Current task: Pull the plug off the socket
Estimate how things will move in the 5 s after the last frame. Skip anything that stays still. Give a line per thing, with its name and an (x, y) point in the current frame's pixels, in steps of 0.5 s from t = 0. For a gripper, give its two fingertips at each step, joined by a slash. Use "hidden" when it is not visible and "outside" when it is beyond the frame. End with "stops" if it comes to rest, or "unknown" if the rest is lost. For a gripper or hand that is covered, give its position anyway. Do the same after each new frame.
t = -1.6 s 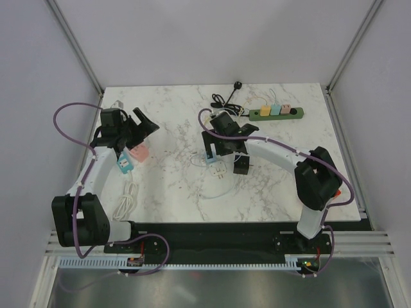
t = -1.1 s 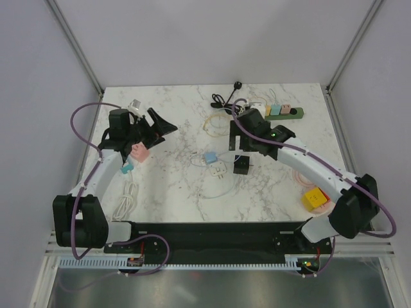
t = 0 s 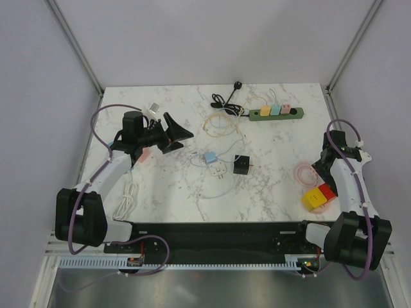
yellow cube adapter: (314, 199) (311, 196) (308, 193) (291, 180) (268, 168) (261, 167) (260, 167) (260, 167) hidden (258, 165) (257, 164)
red cube adapter: (329, 191) (325, 187) (321, 184) (304, 171) (279, 158) (271, 156) (269, 157) (269, 158) (270, 159) (268, 155) (267, 153)
round pink socket: (318, 200) (315, 197) (312, 194) (294, 182) (270, 169) (263, 169) (263, 169) (263, 169) (263, 169) (262, 167) (261, 166)
robot's left gripper: (183, 144)/(192, 135) (186, 143)/(195, 135) (187, 143)/(196, 136) (192, 146)/(199, 141) (211, 153)/(221, 155) (234, 160)/(248, 170) (245, 162)/(260, 175) (252, 160)/(267, 174) (254, 165)/(264, 175) (252, 162)/(262, 170) (253, 161)/(263, 167)
robot's right gripper: (321, 175)/(336, 193) (320, 180)/(335, 196) (322, 184)/(333, 195) (299, 164)/(310, 174) (270, 151)/(279, 162) (271, 146)/(289, 160) (291, 146)/(309, 161) (281, 154)/(298, 167) (281, 157)/(295, 168) (273, 166)/(282, 172) (269, 169)/(277, 175)

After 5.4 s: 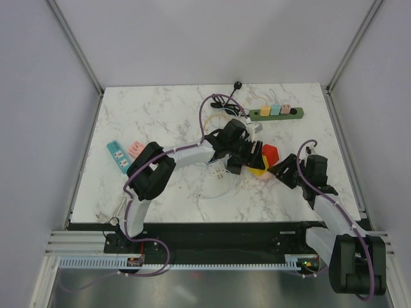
yellow cube adapter: (258, 165) (259, 164) (260, 164) (258, 162) (254, 158) (207, 170) (201, 175) (204, 172) stops
round pink socket: (263, 167) (263, 167) (264, 167) (267, 167) (272, 167) stops
robot's left gripper: (255, 164)/(265, 168) (254, 165)/(264, 168) (256, 164)/(265, 167) (257, 163)/(267, 165) (248, 157)/(259, 161) (201, 166)/(214, 171) (195, 172)/(208, 176) (195, 164)/(214, 169) (230, 143)/(247, 151) (258, 152)/(274, 161) (263, 150)/(279, 159)
robot's right gripper: (268, 169)/(276, 175) (270, 168)/(273, 171) (273, 167)/(276, 171) (277, 169)/(281, 172) (281, 167)/(285, 171) (281, 168)/(285, 171) (280, 168)/(284, 171) (279, 168)/(283, 171) stops

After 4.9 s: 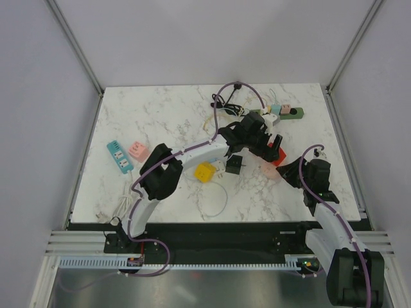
red cube adapter: (275, 154) (275, 155) (274, 156) (273, 154) (274, 150) (265, 144) (235, 170) (222, 182) (219, 181) stops
round pink socket: (271, 167) (271, 168) (271, 168) (271, 167) (274, 166) (281, 166) (292, 171) (296, 174) (296, 180) stops
robot's left gripper: (263, 149)/(279, 159) (269, 155)/(278, 162) (267, 155)/(277, 161) (267, 155)/(277, 160) (273, 148)/(283, 154) (254, 143)/(266, 150) (218, 178)/(229, 185) (214, 180)/(226, 187) (212, 176)/(229, 185) (211, 163)/(229, 173) (206, 162)/(223, 172)
robot's right gripper: (277, 169)/(281, 172) (277, 170)/(281, 173) (277, 170)/(281, 173) (277, 169)/(281, 172) (280, 168)/(284, 172) (286, 168)/(290, 172) (297, 173)/(301, 178) (299, 175)/(303, 181) (295, 179)/(308, 197) (287, 179)/(302, 195) (287, 164)/(303, 178)

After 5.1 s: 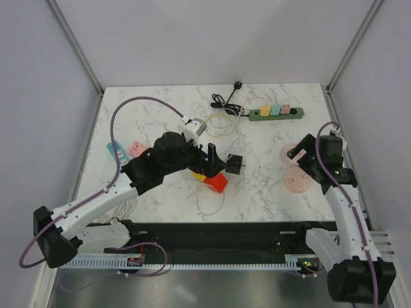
green power strip: (276, 114) (276, 114) (276, 114) (276, 114) (276, 114) (273, 115) (265, 116) stops
small yellow plug: (265, 111) (265, 111) (265, 111) (265, 111) (265, 111) (263, 113) (255, 117) (252, 118) (253, 117) (254, 117) hidden
small teal plug: (275, 110) (275, 110) (275, 110) (275, 110) (275, 110) (273, 111) (266, 116) (263, 116) (264, 114) (265, 113) hidden
small pink plug: (286, 109) (286, 109) (286, 109) (286, 109) (286, 109) (283, 111) (276, 114) (273, 115) (273, 113) hidden hidden
robot's left gripper: (207, 155)/(225, 163) (221, 98)/(239, 104) (226, 114)/(240, 119) (231, 110)/(243, 117) (232, 111)/(244, 118) (232, 113)/(244, 120) (234, 113)/(245, 120) (248, 94)/(259, 107) (240, 111)/(248, 126) (251, 111)/(259, 126) (252, 113)/(256, 118)
robot's right gripper: (288, 153)/(304, 167) (282, 114)/(296, 128) (283, 104)/(295, 117) (281, 103)/(293, 115) (283, 104)/(291, 112) (283, 105)/(290, 113) (276, 111)/(281, 118) (270, 111)/(275, 118) (270, 109)/(274, 116) (269, 109)/(274, 115) (267, 107)/(273, 114)

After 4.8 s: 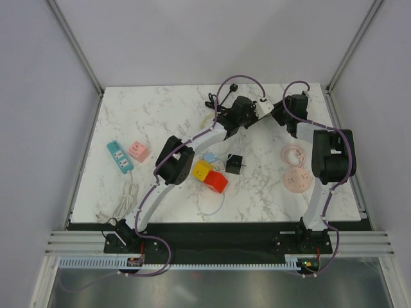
green power strip: (265, 115) (265, 116) (265, 120) (262, 122) (263, 123) (265, 125) (266, 128) (264, 126) (262, 129) stops
small yellow plug: hidden hidden (255, 121) (252, 121) (253, 121) (254, 123) (255, 127) (254, 126) (251, 130) stops
small teal plug: hidden hidden (265, 118) (262, 118) (262, 117) (264, 118) (264, 121) (262, 120) (259, 123) stops
robot's left gripper: (252, 113)/(255, 119) (253, 113)/(256, 119) (254, 117)/(258, 123) (252, 118)/(255, 122) (253, 117)/(257, 121) (254, 118)/(258, 122) (254, 122)/(258, 125) (251, 121)/(254, 123) (248, 123)/(252, 127) (251, 118)/(255, 121) (249, 118)/(255, 124)
robot's right gripper: (268, 108)/(273, 115) (267, 106)/(275, 117) (283, 109)/(291, 122) (281, 114)/(288, 128) (278, 114)/(283, 127) (277, 113)/(281, 123) (278, 117)/(280, 122) (276, 113)/(278, 118) (273, 115)/(275, 120) stops

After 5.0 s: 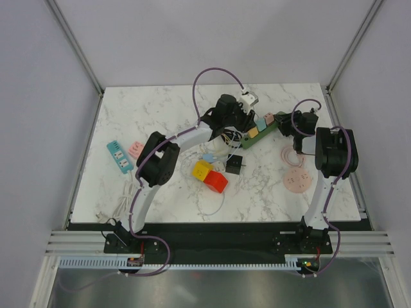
small yellow plug: (252, 132) (255, 130) (256, 130) (256, 130) (256, 130) (256, 130) (256, 130) (256, 130) (253, 130) (253, 129) (257, 120)
robot's left gripper: (249, 119)/(255, 124) (247, 107)/(257, 117) (237, 100)/(248, 107) (247, 109)/(256, 117) (249, 123)/(258, 129) (254, 127)/(259, 131) (256, 127)/(260, 131) (258, 131)/(261, 133) (254, 130)/(258, 132) (253, 127)/(256, 129) (256, 119)/(260, 123)

